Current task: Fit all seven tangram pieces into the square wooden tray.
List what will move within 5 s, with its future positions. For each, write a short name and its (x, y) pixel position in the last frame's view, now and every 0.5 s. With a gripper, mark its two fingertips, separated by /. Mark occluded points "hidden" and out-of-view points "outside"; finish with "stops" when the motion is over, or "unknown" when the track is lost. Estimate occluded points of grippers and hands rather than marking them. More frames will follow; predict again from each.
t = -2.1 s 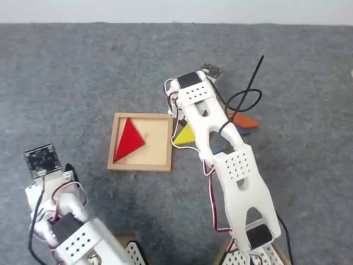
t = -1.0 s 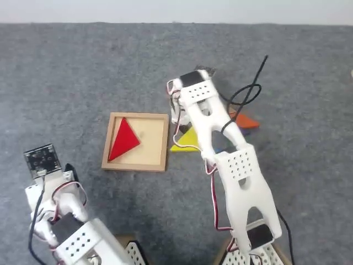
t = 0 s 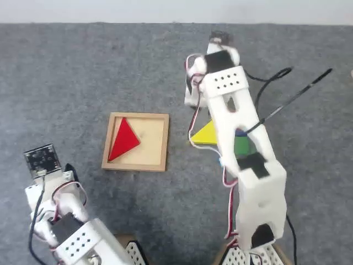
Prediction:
square wooden tray: (136, 141) (136, 141) (136, 141) (136, 141) (136, 141) (136, 141) (136, 141) (133, 142) (125, 143) stops
large red triangle: (124, 141) (124, 141) (124, 141) (124, 141) (124, 141) (124, 141) (124, 141) (121, 141) (113, 142) stops
large yellow triangle: (211, 134) (209, 134) (208, 132) (207, 131) (199, 129) (184, 128) (165, 126) (151, 124) (140, 123) (133, 121) (128, 123)
right gripper: (202, 113)/(221, 117) (202, 128)/(220, 135) (201, 128)/(218, 135) (202, 126)/(215, 132) (193, 125)/(207, 128) (178, 124)/(192, 126) (160, 122)/(172, 127) (146, 120)/(158, 127) (136, 119)/(148, 126) (130, 118)/(141, 125) (124, 118)/(135, 127)

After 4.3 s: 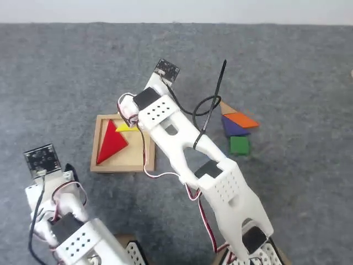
large yellow triangle: (136, 121) (130, 122) (124, 124) (121, 125) (123, 126) (124, 127) (126, 128) stops
left gripper: (67, 164)/(70, 165) (67, 164)/(70, 165) (67, 164)/(70, 165) (67, 164)/(70, 165) (67, 164)/(70, 165) (67, 164)/(70, 165) (67, 164)/(70, 165) (67, 164)/(70, 165) (71, 165)/(74, 166) (80, 167)/(83, 168) (93, 167)/(96, 169)
right gripper: (132, 118)/(143, 124) (127, 118)/(138, 126) (121, 119)/(132, 128) (118, 120)/(129, 130) (117, 122)/(130, 131) (117, 124)/(131, 132) (119, 134)/(132, 123) (127, 132)/(137, 115) (154, 111)/(168, 98) (199, 98)/(215, 90) (250, 145)/(264, 142)

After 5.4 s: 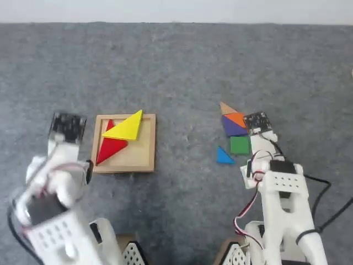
left gripper: (89, 161)/(92, 163) (94, 146)/(95, 143) (108, 145)/(110, 142) (110, 137)/(112, 134) (105, 131)/(107, 128) (94, 130)/(96, 127) (110, 125)/(112, 122) (126, 121)/(128, 117) (127, 124)/(129, 120) (106, 139)/(108, 135) (100, 144)/(103, 141)

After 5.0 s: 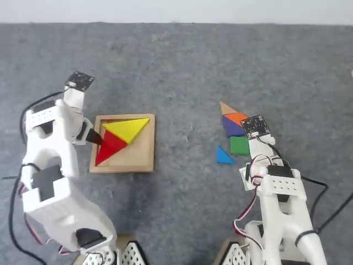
square wooden tray: (122, 143) (120, 144) (120, 144) (120, 144) (120, 144) (122, 143) (131, 139) (139, 136) (145, 134) (145, 134) (160, 142)
large red triangle: (110, 144) (107, 144) (107, 144) (106, 144) (105, 144) (106, 143) (114, 140) (123, 138) (128, 136) (128, 136) (145, 136)
large yellow triangle: (127, 129) (124, 129) (124, 129) (123, 128) (121, 127) (123, 126) (130, 123) (137, 120) (141, 118) (142, 118) (166, 125)
left gripper: (100, 144)/(103, 141) (95, 138)/(98, 135) (125, 151)/(127, 147) (121, 149)/(123, 145) (117, 146)/(119, 142) (113, 138)/(116, 134) (113, 141)/(115, 136) (112, 143)/(114, 139) (111, 138)/(113, 134) (109, 123)/(111, 119) (135, 124)/(137, 120)

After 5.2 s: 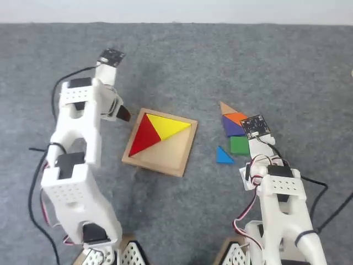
square wooden tray: (160, 142) (160, 142) (166, 141) stops
large red triangle: (145, 136) (145, 136) (150, 139) stops
orange parallelogram: (242, 120) (242, 120) (242, 120) (242, 120) (242, 120) hidden hidden hidden (256, 131) (297, 142) (307, 154)
small tan triangle: (227, 109) (227, 109) (227, 109) (227, 109) (227, 109) (226, 108) (226, 107) (225, 106) (225, 101) stops
left gripper: (129, 121)/(131, 117) (118, 147)/(120, 144) (131, 158)/(133, 155) (132, 154)/(134, 151) (133, 150)/(135, 147) (132, 150)/(134, 147) (130, 150)/(132, 147) stops
right gripper: (252, 171)/(264, 168) (252, 171)/(264, 168) (252, 171)/(264, 168) (254, 164)/(267, 161) (256, 158)/(269, 155) (252, 148)/(265, 144) (247, 138)/(260, 131) (242, 127)/(255, 119) (248, 130)/(260, 124) (288, 140)/(302, 141) (299, 149)/(314, 152)

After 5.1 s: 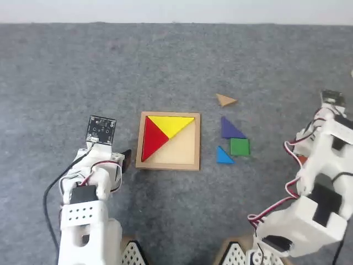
orange parallelogram: (307, 156) (307, 159) (307, 158) hidden (287, 159) (285, 159) (283, 157) (224, 152) (194, 138) (191, 136) (190, 136)
right gripper: (300, 151)/(314, 154) (302, 154)/(315, 157) (294, 155)/(308, 157) (275, 155)/(290, 155) (279, 156)/(293, 157) (278, 157)/(292, 157) (276, 155)/(290, 155) (218, 149)/(232, 147) (186, 136)/(200, 135) (184, 135)/(198, 133) (182, 132)/(198, 130)

